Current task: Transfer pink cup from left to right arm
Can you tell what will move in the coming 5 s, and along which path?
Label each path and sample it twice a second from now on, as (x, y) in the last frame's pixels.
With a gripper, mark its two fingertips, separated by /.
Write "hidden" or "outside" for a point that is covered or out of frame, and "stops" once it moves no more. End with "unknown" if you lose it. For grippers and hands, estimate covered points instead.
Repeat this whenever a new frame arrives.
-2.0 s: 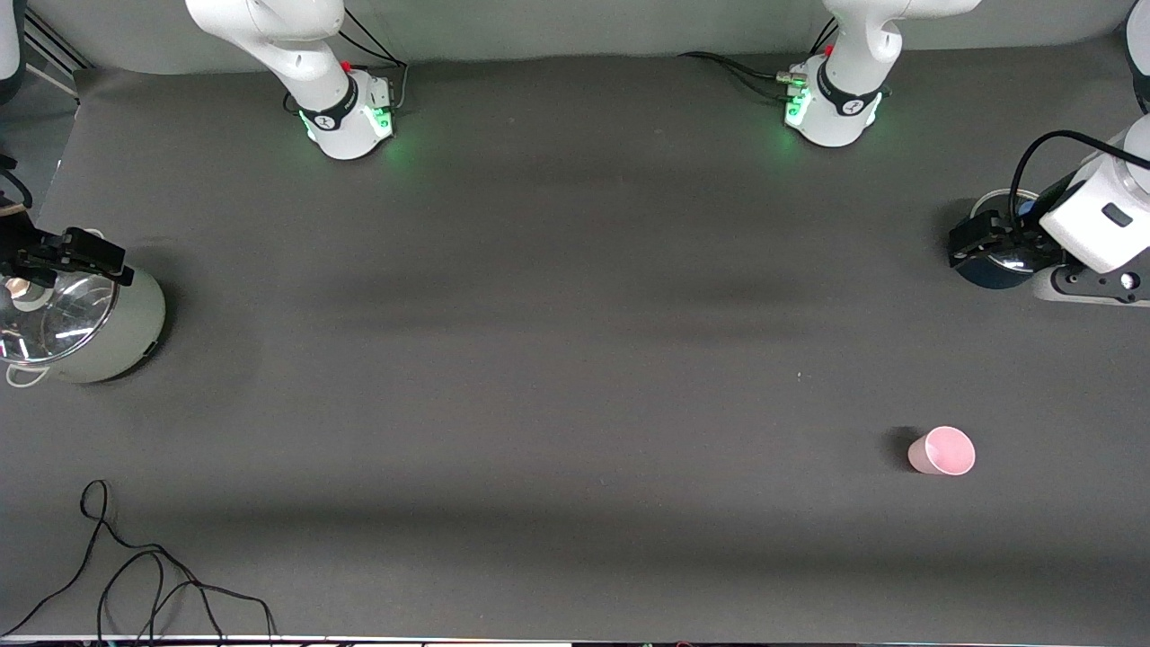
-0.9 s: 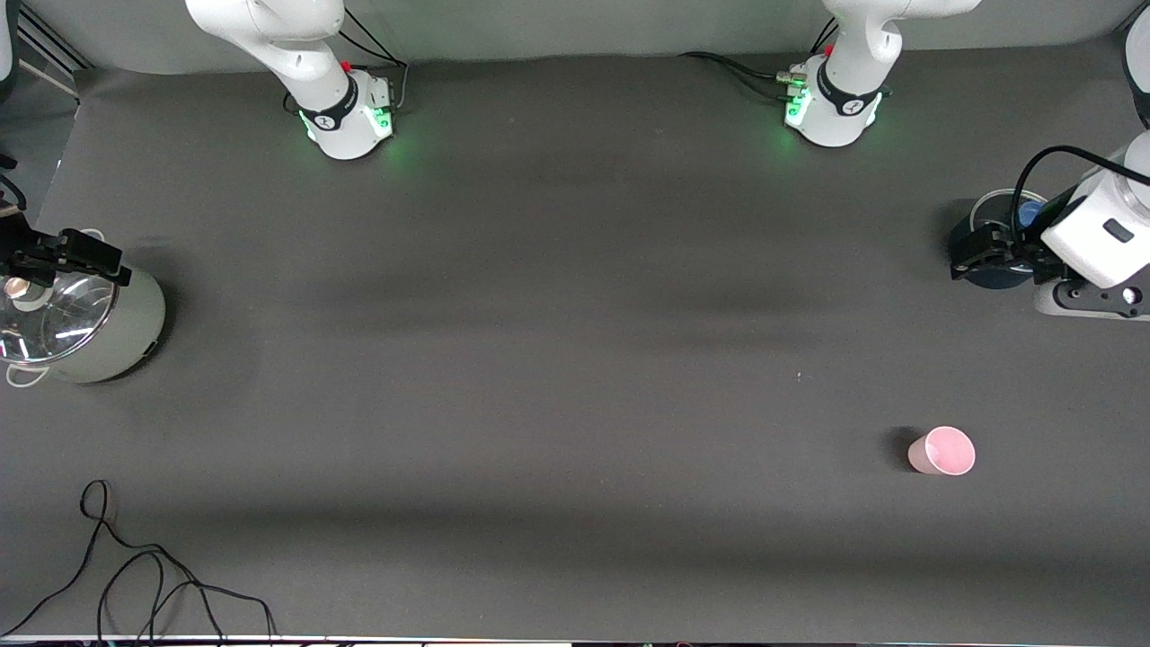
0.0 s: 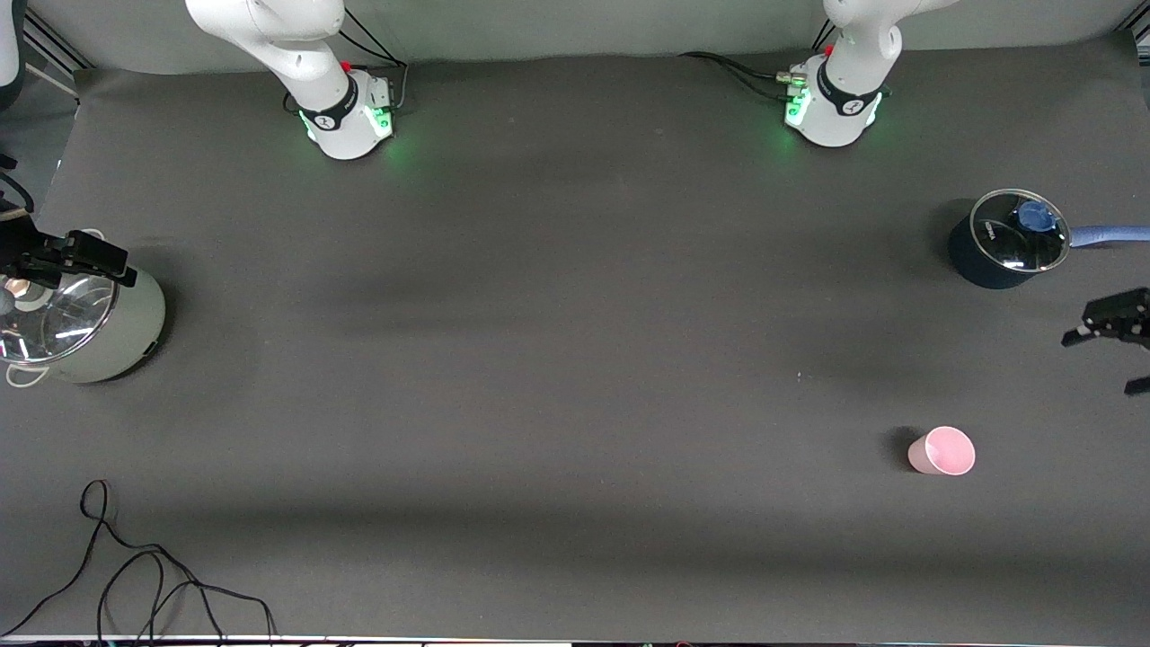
pink cup: (942, 451) (942, 451) (942, 451) (942, 451) (942, 451) (942, 451) (942, 451) (942, 452) (948, 457) (955, 463) (905, 448)
robot's left gripper: (1063, 341)/(1121, 387) (1028, 395)/(1065, 445) (976, 414)/(1003, 462) (954, 418)/(980, 464) (943, 420)/(970, 466) (931, 427)/(959, 473) (919, 430)/(946, 476) (908, 432)/(935, 478) (905, 440)/(925, 474) (913, 447)/(933, 480) (917, 460)/(937, 498)
robot's right gripper: (62, 282)/(131, 280) (68, 281)/(137, 280) (70, 280)/(138, 278) (76, 282)/(144, 280) (96, 285)/(165, 279) (101, 295)/(166, 287) (123, 316)/(185, 310) (92, 316)/(153, 314) (66, 301)/(129, 302) (74, 297)/(143, 299) (55, 276)/(123, 281)

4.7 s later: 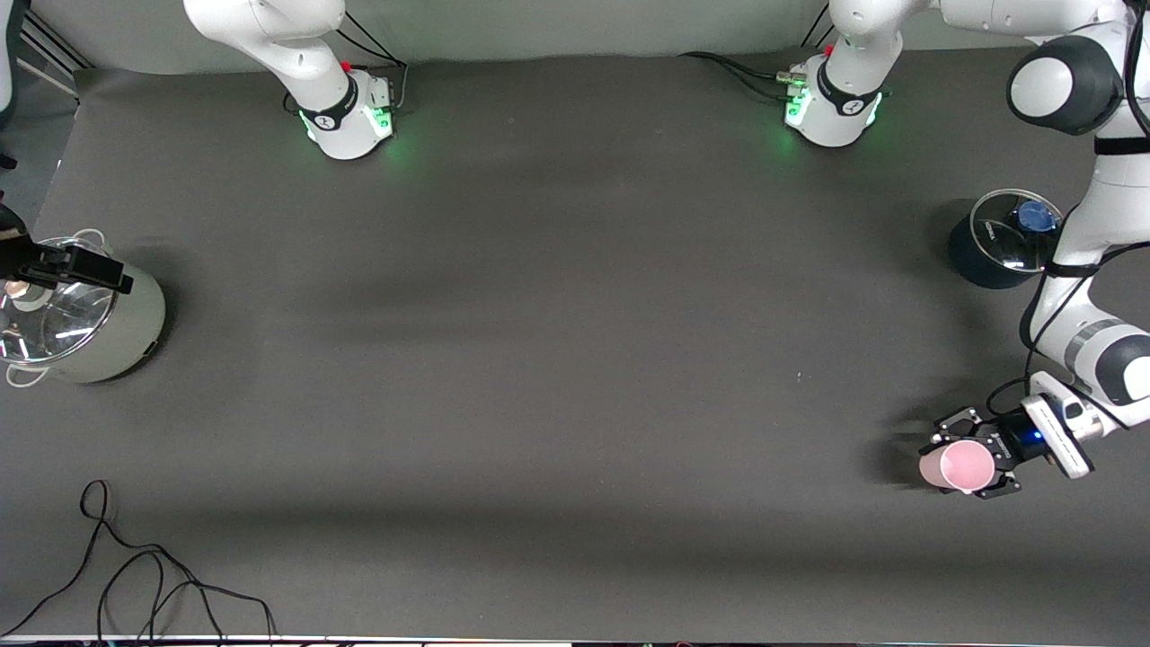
pink cup: (958, 465) (854, 432) (750, 399) (645, 366) (614, 333) (614, 326) stops
robot's left gripper: (920, 455)/(940, 490) (892, 461)/(913, 500) (764, 433)/(788, 471) (623, 358)/(644, 394) (590, 326)/(609, 366) (592, 314)/(611, 355) stops
robot's right gripper: (60, 282)/(127, 287) (61, 277)/(129, 281) (64, 278)/(131, 282) (83, 282)/(149, 283) (179, 277)/(244, 277) (308, 287)/(370, 299) (421, 285)/(487, 296) (458, 283)/(529, 278) (532, 284)/(600, 281) (522, 303)/(588, 306) (532, 317)/(597, 324)

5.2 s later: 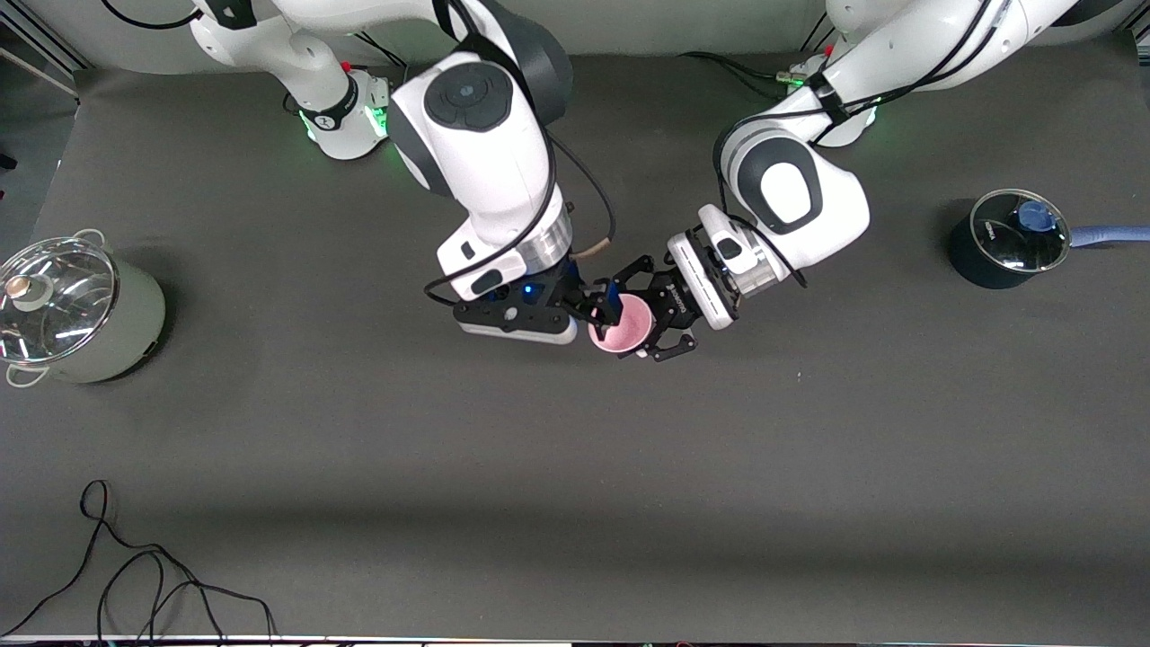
pink cup: (622, 322) (627, 325) (629, 331) (627, 329) (617, 332) (606, 334) (583, 336) (474, 314) (321, 307) (241, 340) (241, 370)
robot's left gripper: (596, 316)/(617, 354) (601, 320)/(622, 357) (604, 324)/(627, 360) (601, 323)/(625, 359) (593, 316)/(616, 353) (590, 316)/(613, 352) (598, 314)/(632, 366) (625, 336)/(664, 387) (763, 413)/(815, 456) (923, 458)/(982, 493) (988, 450)/(1042, 490)
robot's right gripper: (536, 328)/(600, 336) (537, 338)/(600, 348) (539, 324)/(602, 332) (545, 324)/(606, 332) (576, 328)/(594, 330) (586, 329)/(591, 330) (558, 337)/(564, 337) (457, 314)/(463, 314) (297, 307)/(303, 307) (215, 338)/(221, 338) (217, 372)/(222, 372)

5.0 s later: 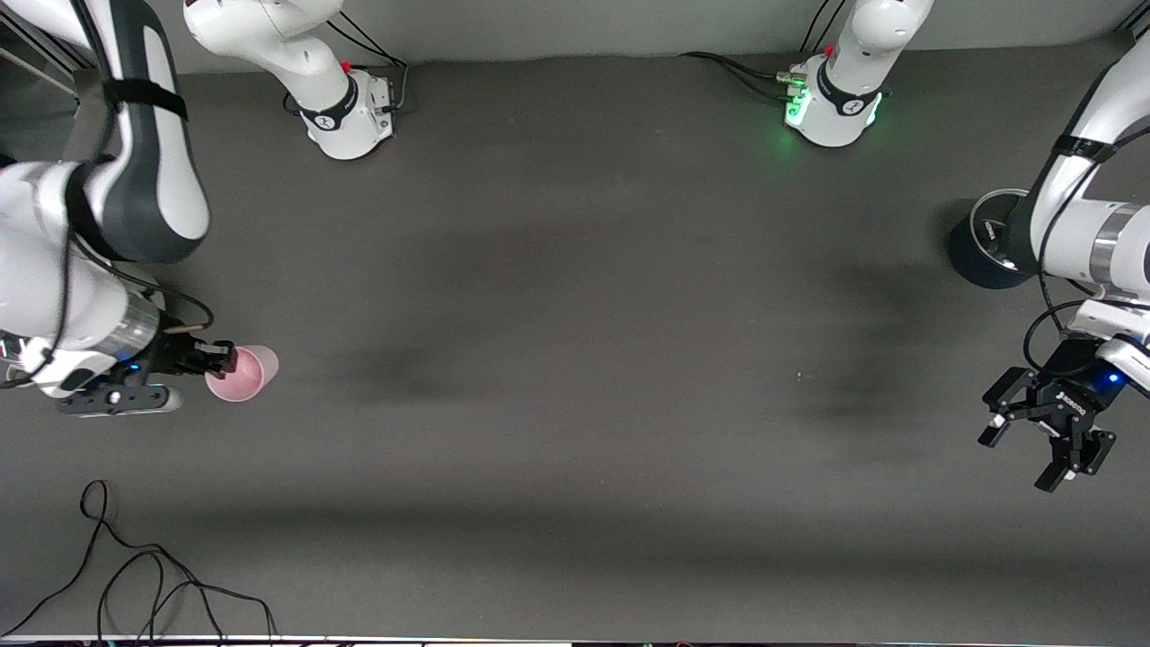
pink cup: (241, 372) (276, 379) (289, 388) stops
robot's left gripper: (989, 448)/(1042, 489) (1010, 418)/(1044, 465) (1017, 372)/(1046, 412) (981, 293)/(1030, 319) (969, 267)/(1032, 282) (975, 255)/(1043, 266) (962, 239)/(1035, 246) (965, 230)/(1039, 237) (959, 252)/(1037, 254) (960, 262)/(1037, 264) (955, 267)/(1032, 271)
robot's right gripper: (220, 374)/(225, 373) (257, 380)/(262, 380) (268, 390)/(273, 390) (269, 391)/(274, 391) (262, 393)/(276, 391) (200, 366)/(244, 363) (79, 306)/(140, 303) (23, 271)/(86, 272) (35, 263)/(97, 264) (47, 267)/(111, 265) (33, 265)/(101, 261)

